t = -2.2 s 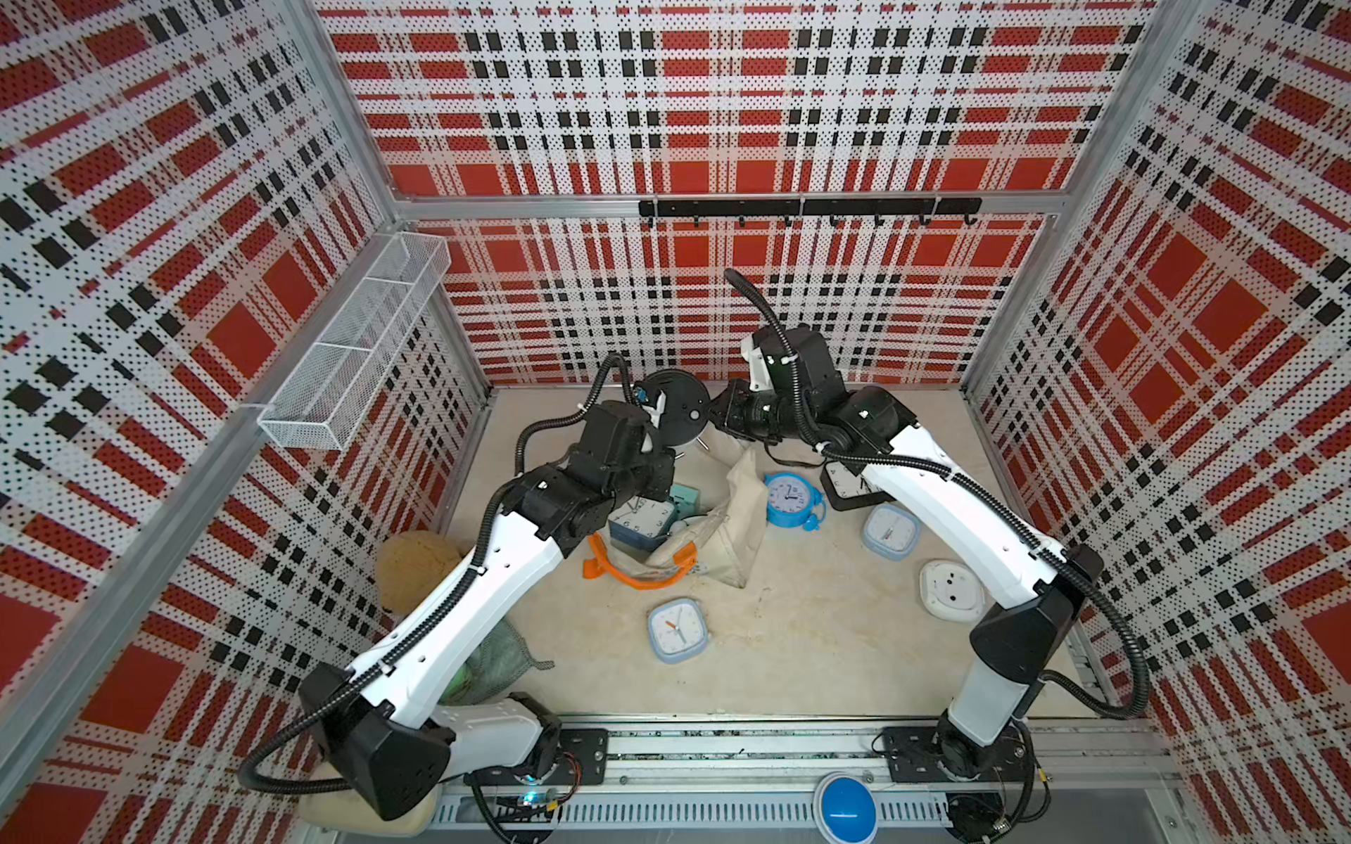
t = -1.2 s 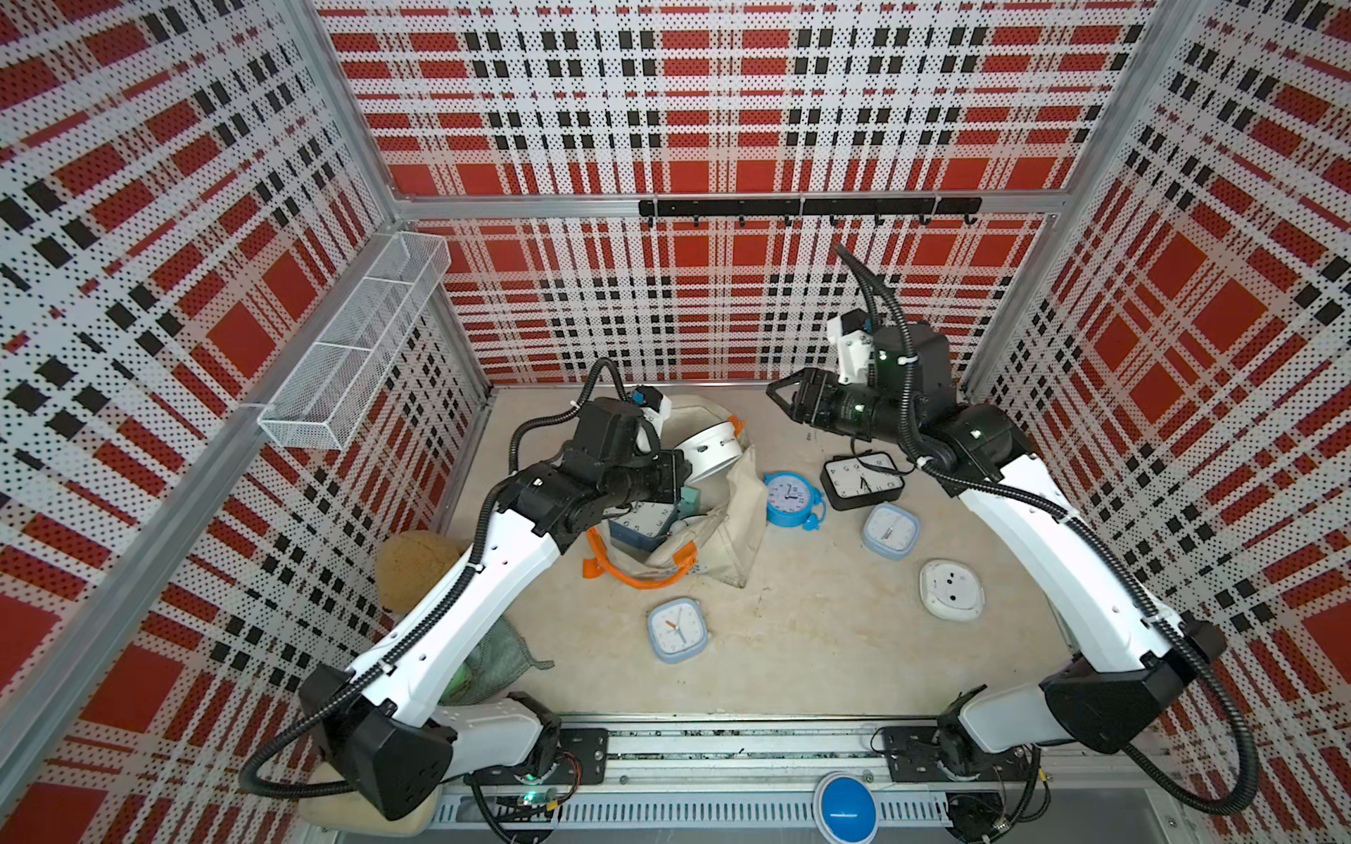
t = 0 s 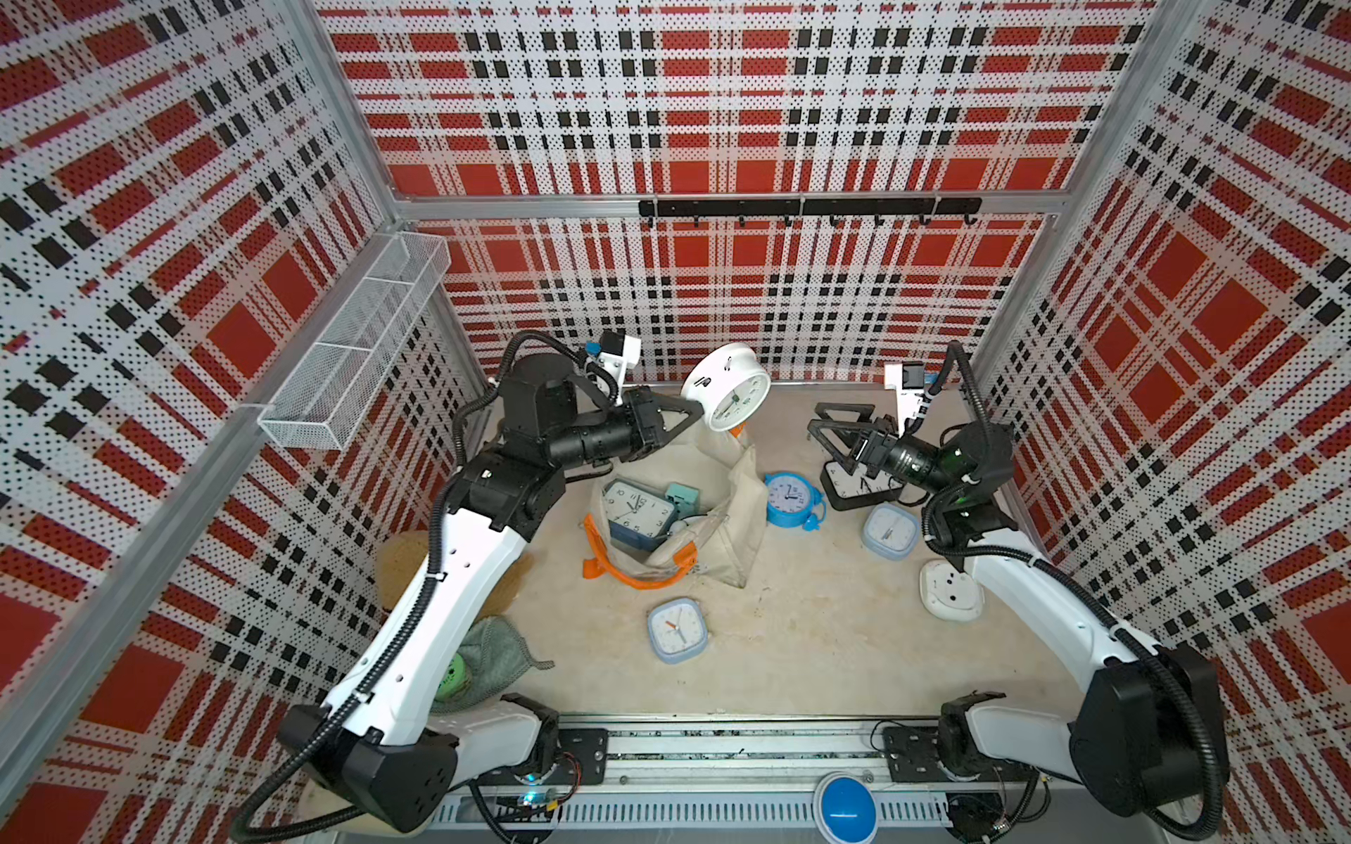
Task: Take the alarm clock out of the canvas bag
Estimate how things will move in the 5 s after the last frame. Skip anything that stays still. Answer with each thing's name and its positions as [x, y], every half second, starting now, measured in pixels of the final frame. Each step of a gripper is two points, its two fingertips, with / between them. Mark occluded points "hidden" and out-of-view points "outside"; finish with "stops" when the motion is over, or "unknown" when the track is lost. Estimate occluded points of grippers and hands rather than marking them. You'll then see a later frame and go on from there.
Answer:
white round clock: [726, 386] [749, 382] [764, 382] [767, 374] [762, 371] [762, 368] [787, 378] [821, 399] [810, 416] [781, 439] [784, 442]
robot's left gripper: [699, 410]/[700, 409] [723, 409]/[724, 408] [738, 411]/[740, 409] [740, 402]/[742, 401] [730, 393]/[731, 391] [699, 400]/[718, 379] [649, 416]/[685, 401] [692, 422]/[737, 427] [698, 436]/[742, 442] [678, 442]/[721, 446] [670, 439]/[712, 441]
robot's right gripper: [810, 424]/[816, 409] [789, 413]/[786, 396] [781, 406]/[770, 378] [781, 401]/[767, 375] [782, 395]/[770, 378] [772, 393]/[765, 383] [811, 372]/[820, 371] [825, 401]/[840, 413] [814, 411]/[828, 431] [777, 421]/[788, 442] [784, 425]/[794, 447]

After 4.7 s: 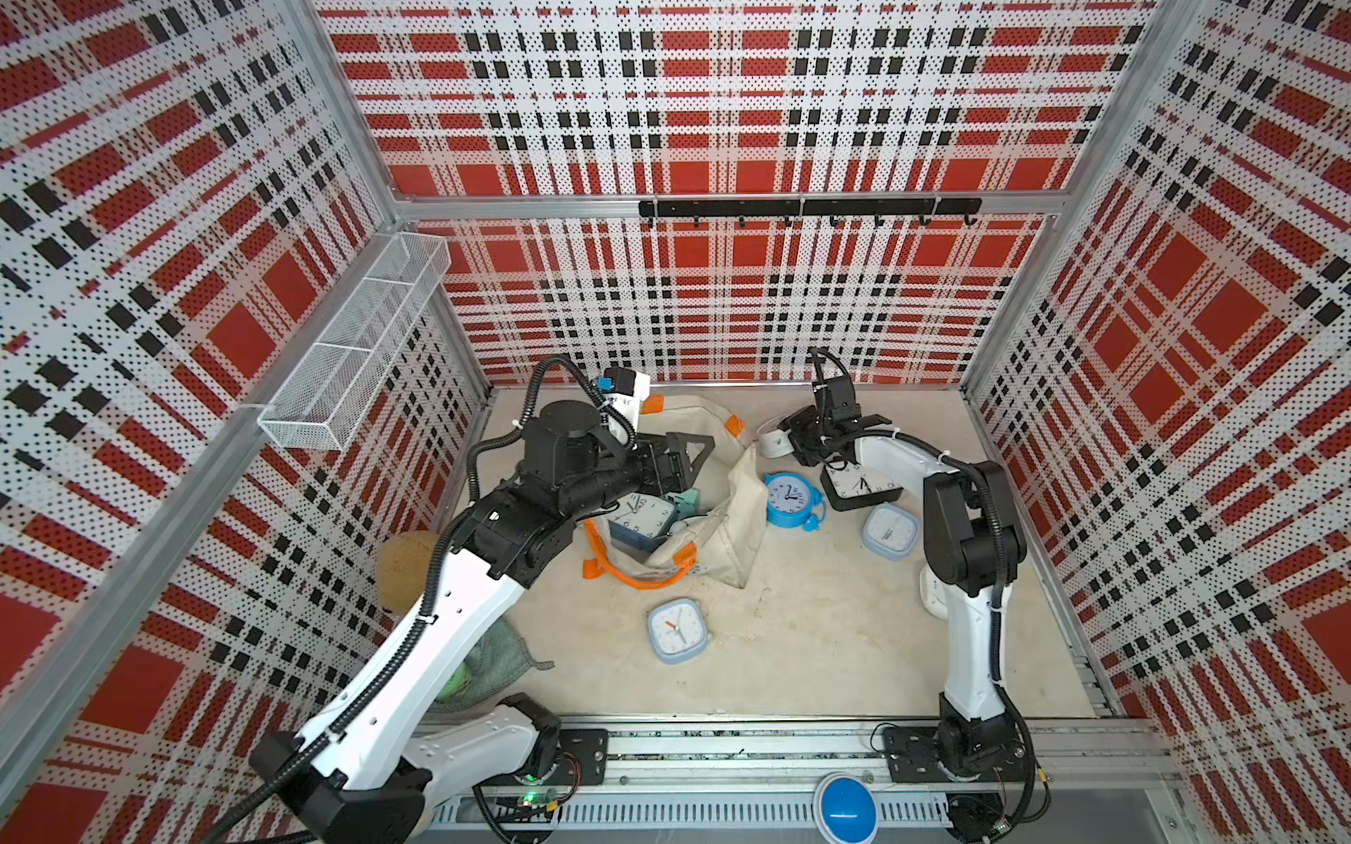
blue round alarm clock: [792, 500] [792, 500] [792, 500] [792, 500] [792, 502] [792, 506] [792, 506] [792, 506] [792, 506] [795, 518] [800, 529]
robot's left gripper: [670, 440]/[713, 442] [668, 438]/[710, 440] [662, 437]/[704, 437] [660, 437]/[702, 437] [649, 438]/[691, 437] [638, 445]/[681, 444] stops
robot's right gripper: [779, 425]/[790, 446] [786, 431]/[798, 457] [790, 436]/[804, 470] [795, 441]/[811, 481] [791, 466]/[810, 505] [774, 491]/[805, 525] [773, 439]/[817, 459] [776, 469]/[819, 484] [770, 475]/[813, 489] [771, 482]/[815, 494] [783, 497]/[829, 507]

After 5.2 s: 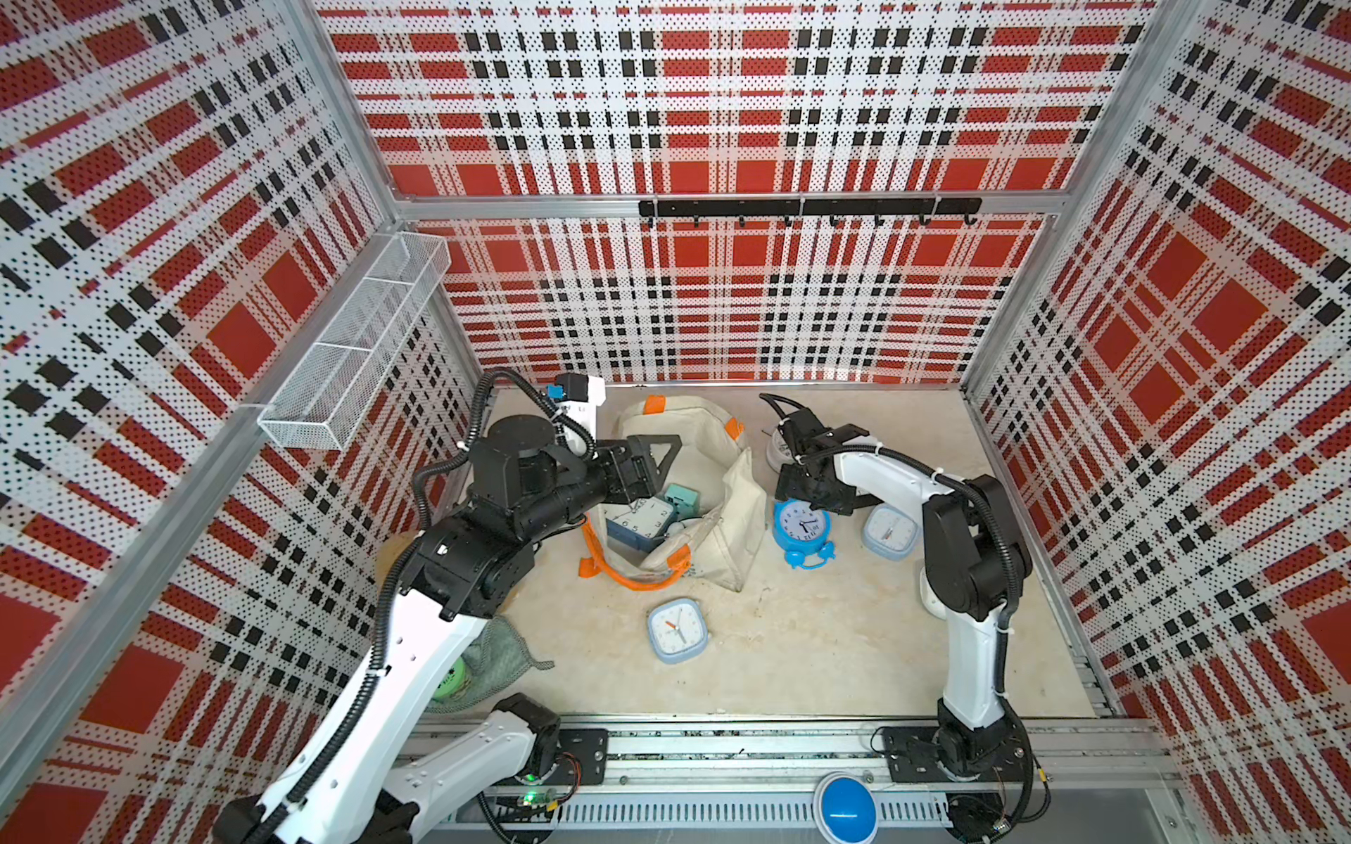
small teal clock: [684, 500] [684, 500] [684, 500] [684, 500] [684, 500] hidden hidden hidden hidden [686, 483] [688, 471]
robot's left gripper: [635, 443]/[679, 441] [634, 473]/[678, 463] [638, 541]/[677, 521] [631, 546]/[664, 520] [647, 538]/[679, 508] [659, 509]/[690, 478] [665, 509]/[689, 483] [674, 498]/[686, 486] [675, 495]/[684, 486] [670, 481]/[680, 471] [670, 461]/[681, 452]
robot's right gripper: [790, 495]/[837, 506] [782, 431]/[825, 443] [680, 455]/[722, 447] [713, 544]/[750, 536] [723, 557]/[763, 553] [720, 558]/[758, 556] [718, 558]/[756, 559] [718, 557]/[756, 557] [720, 555]/[758, 555] [714, 530]/[761, 526] [732, 465]/[781, 448]

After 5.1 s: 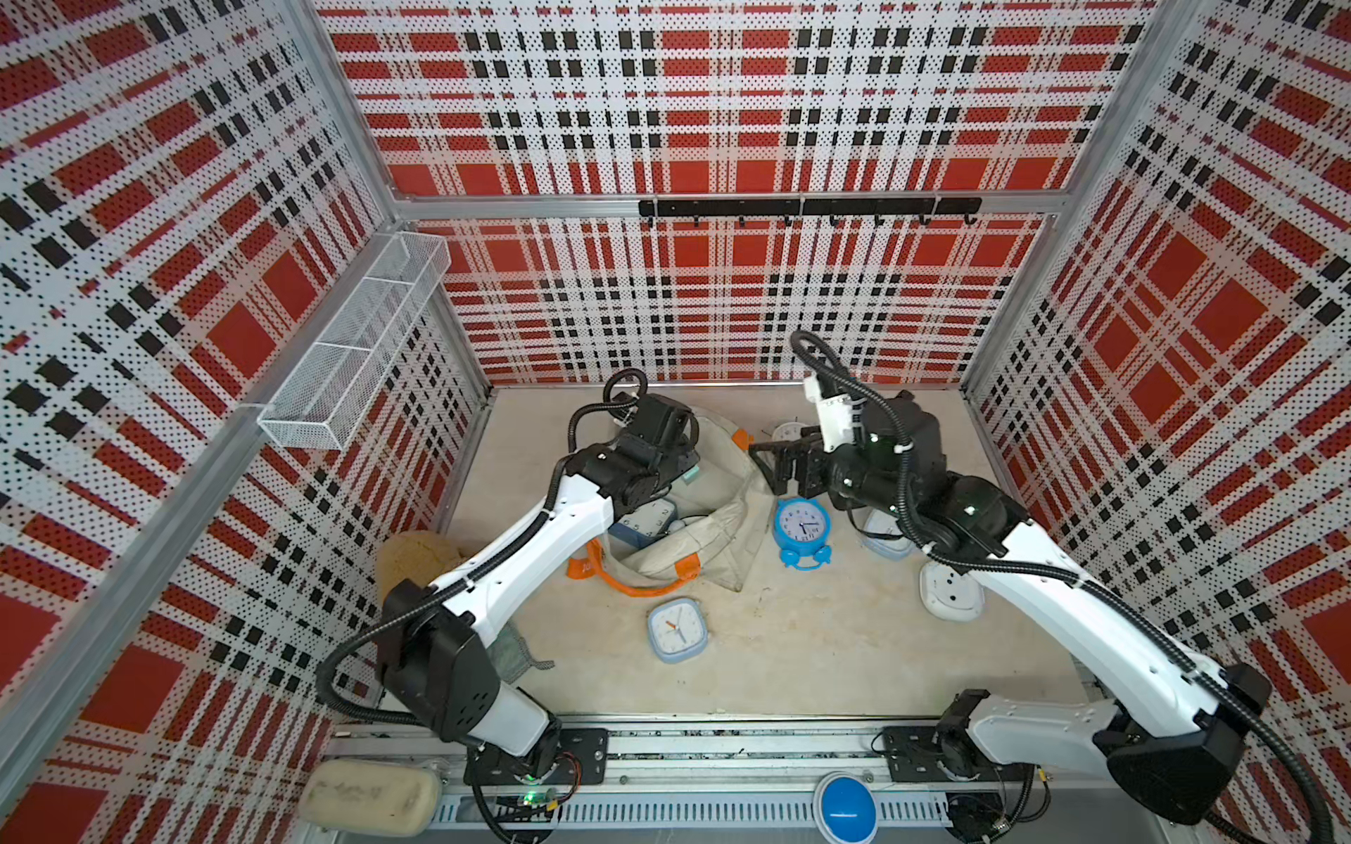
small teal clock: [688, 468] [716, 439] [744, 409] [764, 400] [777, 404] [785, 410] [784, 423] [798, 477] [847, 579] stops
robot's left gripper: [671, 457]/[683, 449] [682, 433]/[693, 427] [709, 400]/[716, 392] [748, 395]/[752, 385] [764, 400]/[768, 391] [768, 406]/[773, 396] [755, 419]/[773, 397] [653, 407]/[692, 385] [645, 411]/[691, 398] [655, 418]/[702, 406] [654, 422]/[702, 409]
robot's right gripper: [751, 448]/[799, 434] [777, 448]/[810, 461] [773, 434]/[777, 464] [788, 396]/[774, 428] [789, 391]/[777, 413] [790, 391]/[782, 405] [785, 400]/[780, 411] [793, 465]/[797, 473] [851, 572]/[862, 585] [854, 565]/[865, 583] [857, 559]/[873, 581]

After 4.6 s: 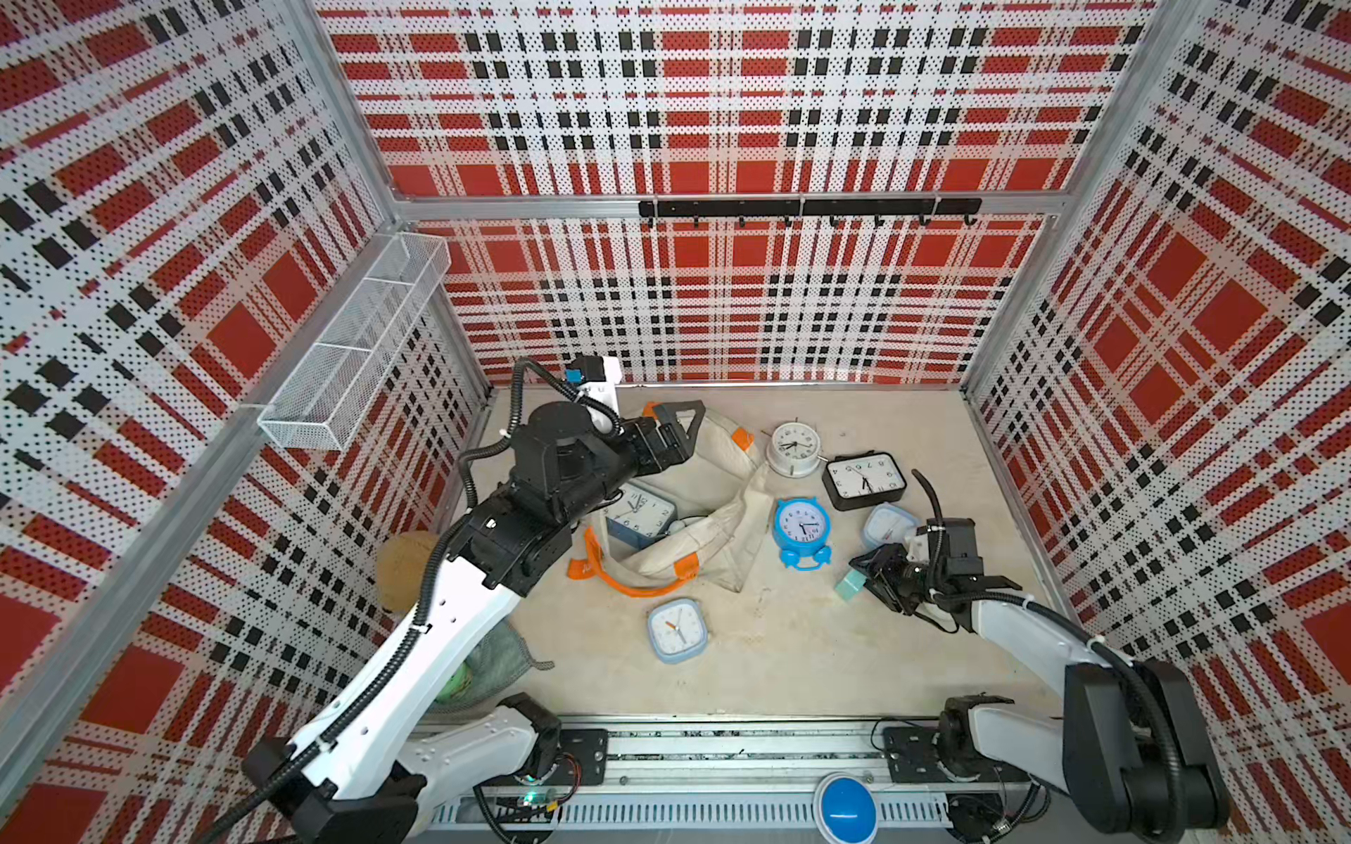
robot's left gripper: [655, 419]/[703, 407] [654, 423]/[702, 410] [655, 434]/[703, 421] [675, 545]/[721, 522] [655, 577]/[695, 549] [637, 547]/[674, 513] [645, 546]/[681, 513] [655, 548]/[690, 519] [659, 546]/[693, 520] [647, 542]/[668, 512] [666, 534]/[673, 513]
robot's right gripper: [852, 562]/[864, 581] [859, 561]/[876, 583] [881, 473]/[909, 489] [765, 422]/[797, 417] [695, 476]/[735, 463] [716, 506]/[766, 502] [723, 532]/[737, 532] [753, 563]/[753, 563] stops

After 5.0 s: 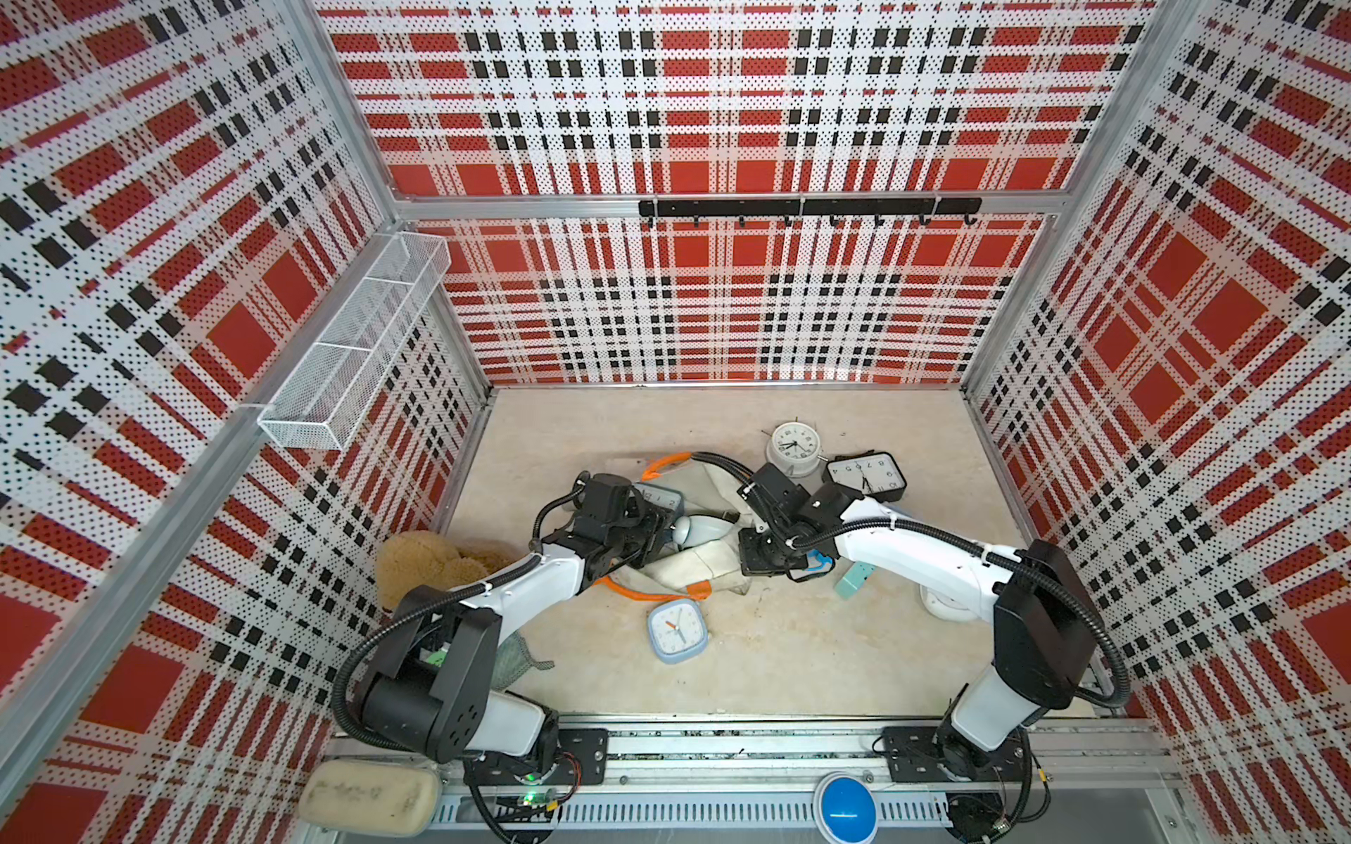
white twin-bell alarm clock: [699, 532] [696, 532] [701, 524] [716, 505] [732, 486] [751, 511] [775, 589] [784, 610] [794, 631] stops
robot's left gripper: [666, 534]/[673, 513] [671, 526]/[671, 523] [669, 522]/[670, 518] [670, 466]/[671, 463] [689, 432]/[691, 430] [760, 484]/[763, 485] [769, 584]/[772, 585] [773, 596]/[776, 598] [824, 616]/[827, 619] [825, 631]/[833, 642] [748, 492]/[795, 515]
robot's right gripper: [750, 565]/[751, 565] [755, 566]/[755, 566] [747, 555]/[767, 553] [734, 495]/[764, 493] [772, 430]/[806, 427] [857, 415]/[896, 418] [876, 440]/[917, 444] [878, 444]/[920, 448] [886, 441]/[929, 445] [893, 438]/[940, 443] [861, 432]/[919, 436]

